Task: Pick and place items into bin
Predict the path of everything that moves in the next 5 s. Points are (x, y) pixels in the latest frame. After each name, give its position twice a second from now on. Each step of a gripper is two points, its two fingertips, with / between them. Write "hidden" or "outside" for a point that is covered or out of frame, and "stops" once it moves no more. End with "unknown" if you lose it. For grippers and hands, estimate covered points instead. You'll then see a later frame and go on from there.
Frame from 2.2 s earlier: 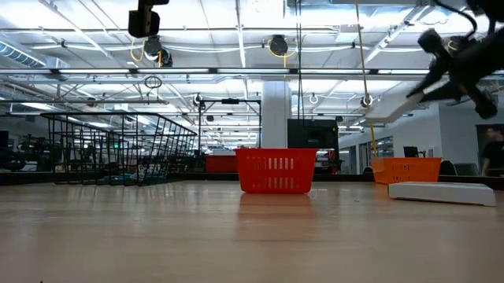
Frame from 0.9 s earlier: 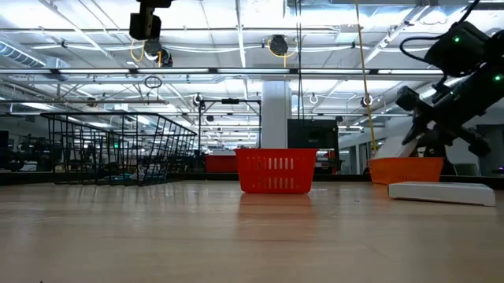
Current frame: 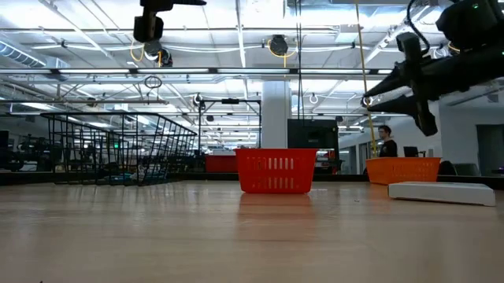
white and green Acer box: (441, 193) (441, 193) (441, 193) (441, 193) (441, 193) (441, 193) (443, 193) (442, 192) (431, 186) (420, 181) (418, 185)
red plastic basket: (276, 170) (276, 170) (276, 170) (276, 170) (276, 170) (276, 170) (278, 167) (281, 165) (288, 167) (295, 169) (292, 169)
robot's left gripper: (208, 3)/outside (262, 15)/(263, 8) (338, 47)/(341, 41) (369, 96)/(370, 96) (368, 141)/(368, 140) (385, 128)/(385, 127) (386, 166)/(387, 166) (396, 188)/(396, 188) (418, 180)/(418, 180) (419, 176)/(420, 175) (395, 159)/(395, 158)
robot's right gripper: (368, 102)/(372, 114) (403, 112)/(403, 112) (472, 100)/(472, 100) outside outside outside outside outside (459, 189)/(459, 189) (430, 165)/(430, 165) (419, 148)/(419, 148)

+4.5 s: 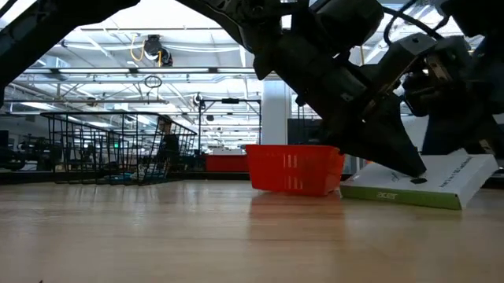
white and green Acer box: (420, 181) (418, 185) (416, 190) (415, 193) (415, 193) (414, 193) (406, 192) (383, 191) (378, 192) (362, 193) (362, 193)
red plastic basket: (295, 169) (292, 169) (290, 170) (286, 170) (281, 170) stops
robot's left gripper: (419, 176)/(420, 175) (395, 159)/(395, 158) (348, 177)/(348, 177) (340, 171)/(341, 171) (341, 151)/(341, 150) (382, 124)/(382, 123) (392, 171)/(392, 171) (386, 202)/(387, 202) (382, 201)/(383, 201) (383, 149)/(384, 149) (342, 174)/(343, 174)
robot's right gripper: (430, 165)/(430, 165) (419, 148)/(419, 148) (422, 152)/(422, 152) (423, 151)/(423, 151) (428, 153)/(428, 153) (463, 182)/(463, 182) (472, 209)/(472, 209) (420, 181)/(420, 181) (421, 120)/(421, 120) (398, 138)/(398, 138) (403, 173)/(403, 173)

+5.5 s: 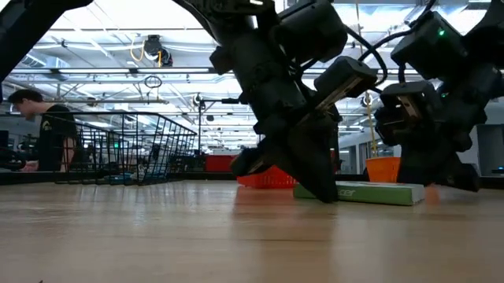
white and green Acer box: (360, 193) (361, 180) (362, 168) (362, 158) (362, 158) (362, 158) (362, 158) (362, 158) (361, 158) stops
robot's left gripper: (331, 209)/(331, 208) (332, 208)/(332, 207) (343, 203)/(343, 203) (348, 200)/(350, 199) (319, 186)/(322, 184) (290, 65)/(290, 64) outside (177, 8)/(177, 7) (147, 50)/(145, 46) (142, 48)/(141, 43) (142, 48)/(141, 44)
robot's right gripper: (404, 204)/(404, 204) (383, 174)/(383, 174) (367, 127)/(367, 127) (367, 135)/(367, 135) (368, 138)/(368, 138) (369, 137)/(369, 137) (369, 138)/(369, 138) (369, 139)/(369, 139) (363, 140)/(363, 140) (359, 132)/(360, 132) (358, 124)/(358, 124)

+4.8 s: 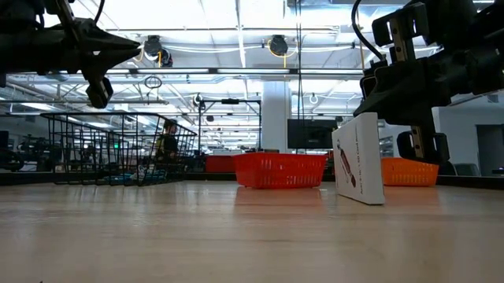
white and green Acer box: (358, 159) (358, 159) (358, 159) (358, 159) (358, 159) (358, 159) (358, 159) (358, 159) (359, 159) (359, 150) (355, 110)
robot's right gripper: (357, 127)/(357, 127) (358, 123)/(358, 123) (351, 101)/(351, 101) (333, 31)/(333, 31) (338, 40)/(338, 40) (320, 53)/(320, 53) (341, 70)/(344, 72) (333, 102)/(368, 112) (334, 145)/(371, 155) (356, 158)/(361, 159) (333, 119)/(338, 121)

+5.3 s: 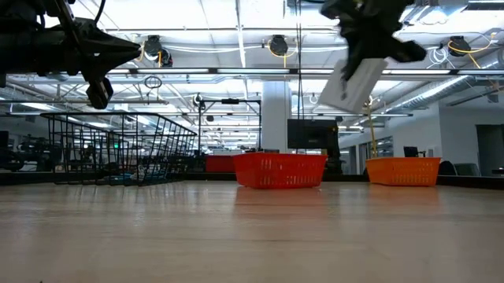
white and green Acer box: (352, 86) (390, 103) (392, 133) (390, 141) (392, 150) hidden hidden hidden hidden hidden hidden
robot's right gripper: (351, 87)/(354, 89) (398, 104)/(401, 105) (394, 129)/(397, 130) (392, 143)/(396, 144) (389, 147)/(400, 152) (390, 143)/(403, 148) (414, 132)/(428, 137) (352, 67)/(356, 77) (345, 54)/(345, 63) (375, 36)/(372, 45) (393, 36)/(389, 44)

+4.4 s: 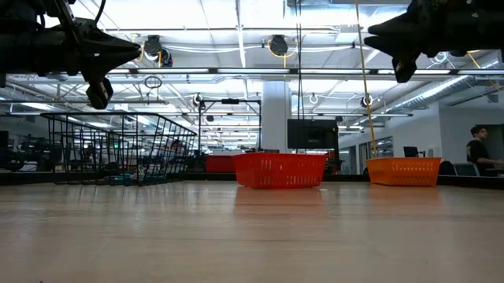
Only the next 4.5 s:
robot's left gripper: (142, 50)/(141, 46) (143, 53)/(141, 48) (137, 38)/(135, 35) (119, 17)/(116, 14) (120, 26)/(117, 23) stops
robot's right gripper: (371, 36)/(367, 44) (390, 37)/(386, 45) (397, 44)/(394, 52) (401, 43)/(397, 50) (401, 52)/(397, 60) stops

